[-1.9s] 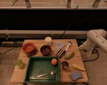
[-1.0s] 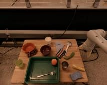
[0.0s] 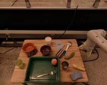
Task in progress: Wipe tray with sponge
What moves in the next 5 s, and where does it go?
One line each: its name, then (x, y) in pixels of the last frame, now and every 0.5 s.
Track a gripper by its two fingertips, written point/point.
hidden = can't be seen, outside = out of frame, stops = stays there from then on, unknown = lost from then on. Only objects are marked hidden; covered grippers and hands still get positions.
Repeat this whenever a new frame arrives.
robot's right gripper: (87, 57)/(77, 51) (87, 57)/(77, 51) (88, 61)/(78, 54) (93, 72)/(82, 63) (93, 81)/(81, 71) (87, 81)/(76, 72) (85, 81)/(74, 73) (83, 81)/(73, 73) (81, 80)/(74, 75) (79, 77)/(78, 76) (80, 74)/(79, 73)

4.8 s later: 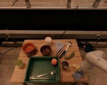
blue sponge: (78, 75) (75, 76) (73, 76) (70, 76) (56, 78) (45, 74) (40, 70) (40, 68) (41, 67) (41, 68) (41, 68)
robot's right gripper: (79, 75)/(78, 75) (80, 73)/(79, 73) (79, 74)/(79, 73) (72, 75)/(71, 74) (58, 75)/(57, 75) (46, 73)/(45, 73) (41, 69)/(41, 68) (42, 68)/(41, 68) (42, 66)/(41, 66) (42, 67)/(42, 67) (43, 67)/(42, 67)

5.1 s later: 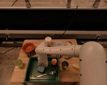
blue sponge: (41, 68) (37, 70) (36, 71) (42, 72) (44, 70) (39, 69) (35, 70) (40, 71) (43, 70) (39, 68) (38, 69)
robot's right gripper: (43, 67)/(42, 67) (37, 68)/(36, 68) (36, 70)/(35, 71) (43, 71)/(43, 71) (48, 68)/(47, 68) (42, 66)/(41, 66) (36, 69)/(36, 69) (41, 71)/(40, 71) (46, 68)/(46, 68) (41, 66)/(41, 66) (37, 67)/(36, 67)

